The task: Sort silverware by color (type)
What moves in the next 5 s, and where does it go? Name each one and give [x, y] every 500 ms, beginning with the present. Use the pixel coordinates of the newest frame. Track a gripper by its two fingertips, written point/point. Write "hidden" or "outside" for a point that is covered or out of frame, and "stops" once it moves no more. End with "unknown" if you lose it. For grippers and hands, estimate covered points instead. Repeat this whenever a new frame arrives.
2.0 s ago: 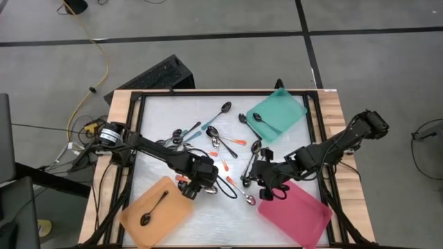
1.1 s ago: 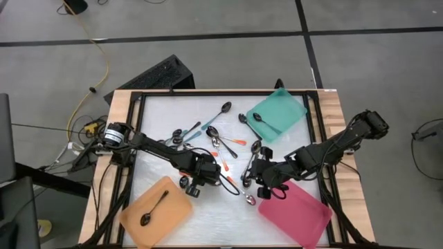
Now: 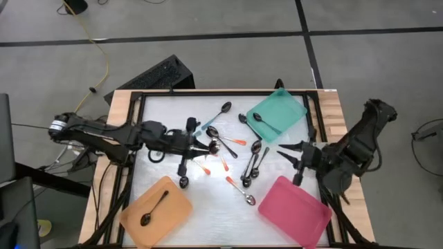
orange-handled silver spoon: [210, 151] [213, 154] [216, 156] [218, 157] [218, 156] [219, 156] [219, 156] [220, 156] [220, 156] [222, 148] [233, 147]
robot's left gripper: [213, 151]/[213, 151] [213, 154]/[213, 154] [219, 160]/[219, 160] [220, 157]/[220, 158] [220, 156]/[220, 157] [220, 157]/[220, 157] [221, 158]/[221, 158] [221, 158]/[221, 158] [222, 158]/[222, 158] [226, 149]/[224, 156] [227, 145]/[225, 155]
robot's right gripper: [276, 151]/[279, 145] [244, 158]/[248, 150] [225, 165]/[226, 151] [223, 166]/[223, 153] [222, 166]/[222, 152] [220, 165]/[220, 152] [217, 163]/[218, 149] [216, 158]/[217, 149] [217, 157]/[217, 157] [219, 148]/[219, 147] [229, 144]/[229, 143]

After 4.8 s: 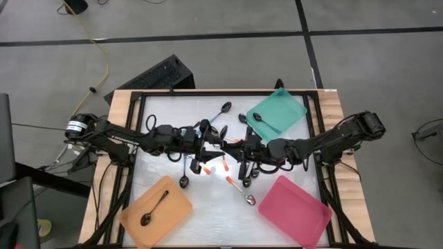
orange-handled silver spoon: [224, 142] [247, 154] [268, 170] [283, 194] [292, 205] [291, 210] stops
robot's left gripper: [227, 145]/[225, 154] [226, 145]/[225, 154] [226, 145]/[225, 154] [226, 145]/[225, 154] [226, 144]/[225, 153] [226, 144]/[226, 152] [226, 146]/[225, 154] [211, 130]/[209, 139] [182, 116]/[182, 125] [181, 119]/[180, 128] [179, 122]/[178, 131]
robot's right gripper: [222, 145]/[222, 145] [244, 150]/[244, 150] [269, 178]/[269, 178] [280, 203]/[281, 203] [293, 209]/[293, 208] [290, 208]/[293, 206] [278, 202]/[280, 199] [259, 162]/[260, 157] [266, 148]/[265, 142] [259, 141]/[259, 136] [270, 131]/[269, 127]

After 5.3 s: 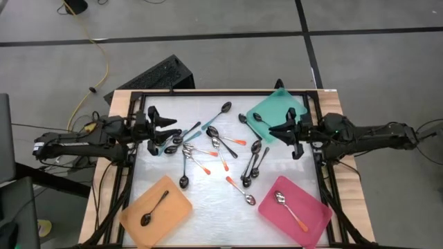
robot's left gripper: [177, 121]/[177, 129] [179, 125]/[180, 132] [178, 126]/[178, 133] [167, 123]/[166, 131] [167, 123]/[166, 131] [170, 126]/[169, 134] [173, 130]/[172, 137] [175, 132]/[175, 140] stops
robot's right gripper: [269, 133]/[268, 129] [257, 140]/[257, 136] [252, 142]/[251, 137] [294, 124]/[293, 119] [301, 127]/[301, 124] [281, 136]/[281, 133] [280, 137]/[280, 134] stops

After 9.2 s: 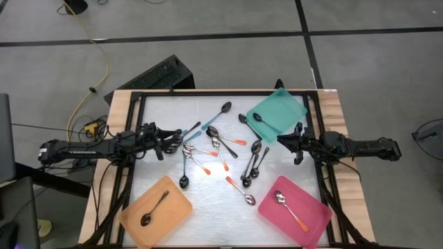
robot's left gripper: [176, 133]/[178, 139] [176, 136]/[179, 141] [177, 135]/[180, 140] [178, 132]/[180, 137] [177, 127]/[178, 133] [179, 125]/[180, 132] [192, 125]/[195, 133] [192, 116]/[195, 123] [188, 106]/[192, 113] [187, 108]/[191, 113] [191, 116]/[195, 122]

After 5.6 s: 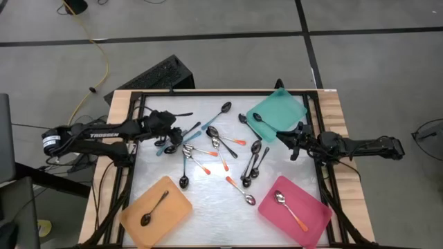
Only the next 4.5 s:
robot's left gripper: [174, 123]/[179, 128] [171, 130]/[176, 135] [170, 131]/[175, 137] [168, 135]/[173, 140] [172, 136]/[172, 137] [179, 134]/[179, 134] [183, 142]/[186, 147] [177, 143]/[180, 149] [176, 146]/[178, 150] [179, 144]/[179, 144]

